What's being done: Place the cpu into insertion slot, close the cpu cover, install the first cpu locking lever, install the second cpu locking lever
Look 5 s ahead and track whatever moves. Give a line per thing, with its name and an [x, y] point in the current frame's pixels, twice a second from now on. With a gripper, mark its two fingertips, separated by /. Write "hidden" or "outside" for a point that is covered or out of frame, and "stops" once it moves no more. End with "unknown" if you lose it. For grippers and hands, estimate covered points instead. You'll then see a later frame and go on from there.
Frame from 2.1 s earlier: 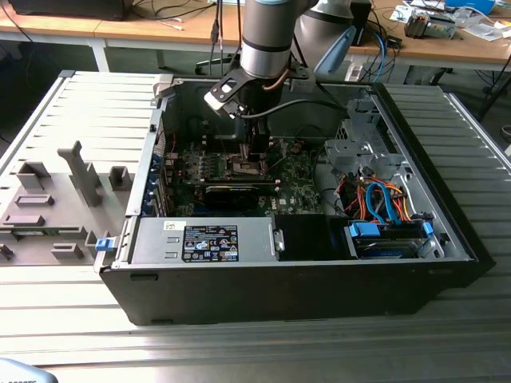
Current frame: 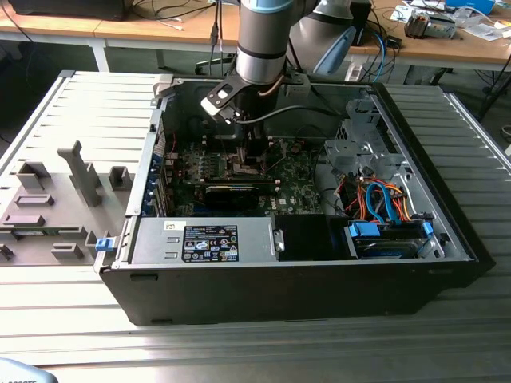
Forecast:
gripper: [250, 166]/[247, 151] [250, 167]/[247, 152] [250, 167]/[247, 152] [249, 168]/[247, 153] [249, 169]/[247, 154] [244, 173]/[243, 158] stops

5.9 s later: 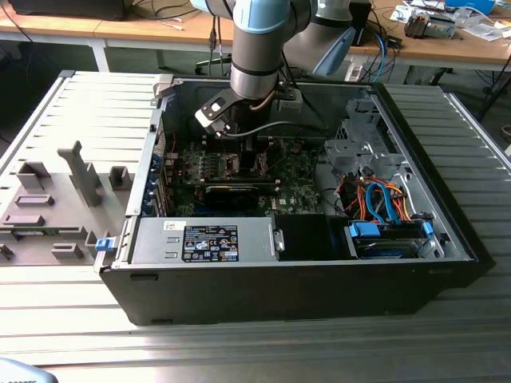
gripper: [244, 175]/[244, 160] [245, 175]/[244, 158] [245, 171]/[244, 154] [245, 167]/[244, 160] [245, 156]/[245, 156] [245, 151]/[245, 151] [245, 145]/[245, 144] [245, 144]/[245, 143] stops

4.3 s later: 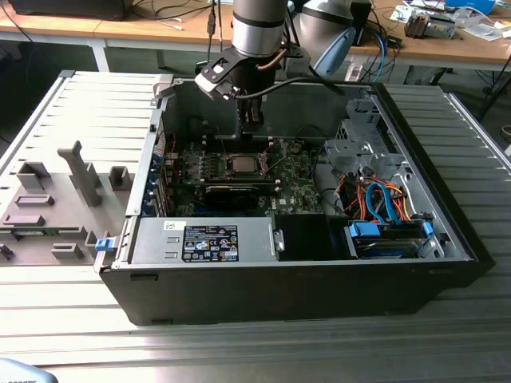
gripper: [245, 144]/[245, 143] [248, 144]/[248, 143] [252, 144]/[252, 143] [255, 144]/[255, 143] [258, 144]/[258, 143] [261, 144]/[261, 143] [263, 142]/[263, 141] [265, 141]/[265, 141] [268, 141]/[268, 141] [272, 141]/[272, 141] [275, 141]/[275, 141]

